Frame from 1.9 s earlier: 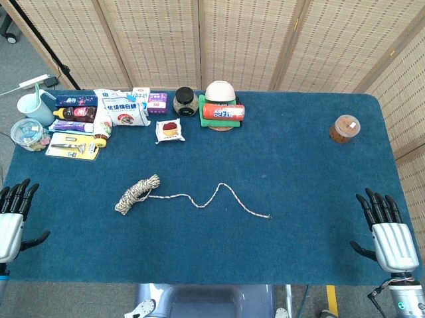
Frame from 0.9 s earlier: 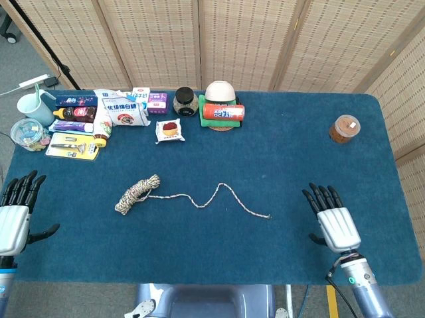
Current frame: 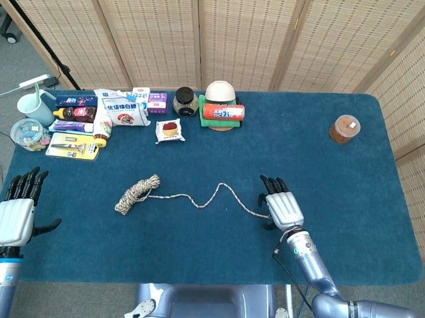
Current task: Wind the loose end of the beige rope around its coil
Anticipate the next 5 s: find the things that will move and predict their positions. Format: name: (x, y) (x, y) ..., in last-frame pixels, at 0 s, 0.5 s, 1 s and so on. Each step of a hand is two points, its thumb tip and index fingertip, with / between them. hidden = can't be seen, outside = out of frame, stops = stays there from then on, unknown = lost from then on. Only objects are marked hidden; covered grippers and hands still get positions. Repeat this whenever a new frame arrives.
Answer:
left hand: (61, 219)/(48, 172) (62, 220)/(49, 172) (61, 220)/(48, 172) (62, 220)/(49, 173) (62, 221)/(50, 173) (62, 221)/(50, 174) (62, 221)/(50, 174) (68, 218)/(58, 171) (106, 208)/(102, 162) (132, 209)/(131, 166) (135, 209)/(134, 167)
right hand: (264, 226)/(260, 205) (251, 221)/(249, 207) (251, 218)/(249, 207) (253, 217)/(252, 210) (253, 217)/(253, 212) (254, 217)/(254, 212) (256, 216)/(255, 212) (257, 213)/(256, 209) (261, 208)/(261, 204) (263, 207)/(263, 202) (265, 206)/(265, 202)

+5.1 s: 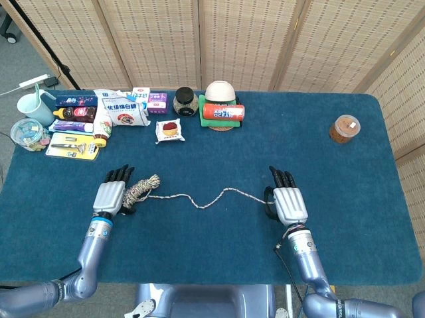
beige rope coil with loose end: (166, 195) (166, 193) (165, 194) (167, 193) (174, 185) (187, 179) (199, 180) (204, 178) (206, 178) (204, 181) (207, 186)
left hand: (135, 209)/(133, 168) (130, 204)/(130, 173) (129, 200)/(130, 182) (133, 198)/(134, 183) (142, 185)/(144, 170) (164, 175)/(169, 160) (186, 180)/(192, 166) (194, 189)/(199, 176) (192, 195)/(199, 182) (189, 201)/(197, 187) (192, 207)/(200, 194)
right hand: (266, 205)/(266, 201) (266, 205)/(266, 201) (266, 205)/(266, 201) (266, 205)/(266, 201) (259, 206)/(259, 202) (241, 199)/(241, 194) (217, 178)/(217, 173) (215, 135)/(216, 130) (219, 112)/(220, 107) (225, 102)/(226, 97) (237, 94)/(238, 89)

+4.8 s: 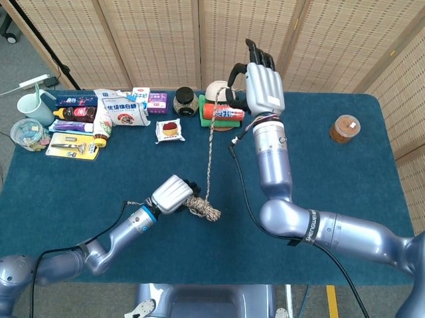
beige rope coil with loose end: (205, 185) (210, 188) (218, 176) (224, 161) (225, 156) (225, 164) (225, 171) (224, 172) (223, 174) (220, 177) (220, 173)
left hand: (191, 205)/(199, 193) (194, 209)/(203, 195) (203, 190)/(210, 175) (210, 168)/(216, 151) (212, 156)/(218, 140) (214, 161)/(221, 144) (217, 169)/(226, 153) (218, 175)/(227, 161) (217, 180)/(226, 166) (209, 182)/(219, 169) (206, 174)/(216, 160)
right hand: (228, 91)/(230, 86) (250, 97)/(251, 93) (257, 121)/(257, 117) (254, 153)/(254, 148) (247, 179)/(247, 174) (233, 196)/(233, 191) (219, 189)/(218, 184) (211, 177)/(211, 171) (219, 138)/(220, 133) (249, 125)/(251, 121) (261, 151)/(263, 146)

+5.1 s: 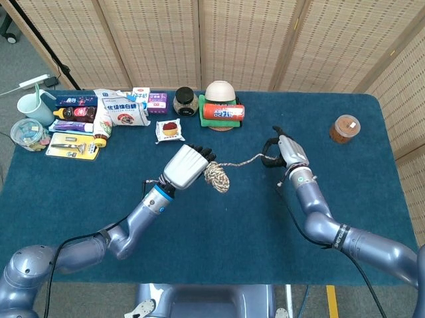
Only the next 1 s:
right hand: (262, 158)/(264, 153) (256, 191)/(256, 186) (253, 204)/(253, 199)

